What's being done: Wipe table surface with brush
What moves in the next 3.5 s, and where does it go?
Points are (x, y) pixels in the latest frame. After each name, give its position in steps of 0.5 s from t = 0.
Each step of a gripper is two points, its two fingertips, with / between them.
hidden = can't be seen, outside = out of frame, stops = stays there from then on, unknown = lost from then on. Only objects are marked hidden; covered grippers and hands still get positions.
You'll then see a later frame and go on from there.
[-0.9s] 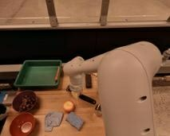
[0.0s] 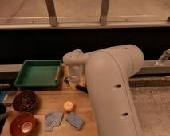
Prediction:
black-handled brush: (78, 87) (73, 95) (77, 99) (82, 95) (81, 88) (79, 88) (80, 93) (81, 97)
orange-red apple: (69, 106) (69, 107) (69, 109) (69, 111) stops
folded blue cloth: (75, 121) (75, 121) (76, 124) (76, 125) stops
robot's right gripper: (75, 88)/(75, 87) (68, 96)/(68, 95) (74, 102)/(75, 101) (79, 97)/(80, 96) (78, 88)/(79, 87) (73, 91)/(73, 90) (72, 99)/(73, 98) (80, 94)/(81, 94)

